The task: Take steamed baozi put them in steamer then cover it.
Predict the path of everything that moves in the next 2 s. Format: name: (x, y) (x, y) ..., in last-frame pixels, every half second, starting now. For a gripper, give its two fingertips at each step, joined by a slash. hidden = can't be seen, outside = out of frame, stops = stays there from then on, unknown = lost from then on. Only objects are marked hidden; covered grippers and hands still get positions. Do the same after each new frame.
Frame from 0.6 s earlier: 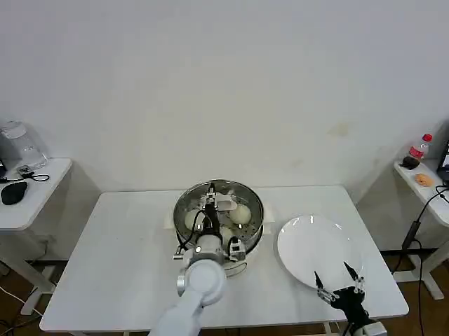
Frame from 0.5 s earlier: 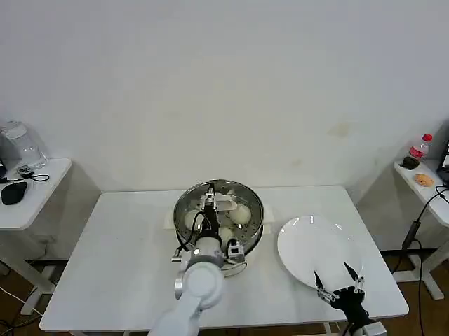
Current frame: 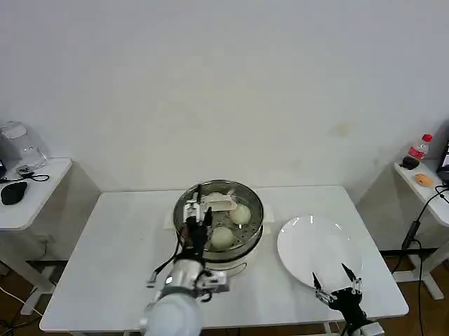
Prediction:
robot's left gripper: (209, 188)/(217, 207) (145, 207)/(173, 218) (103, 262)/(136, 262) (97, 287)/(131, 283) unknown
robot's right gripper: (314, 269)/(339, 262) (310, 268)/(335, 260) (301, 279)/(326, 270) (293, 283)/(318, 274) unknown

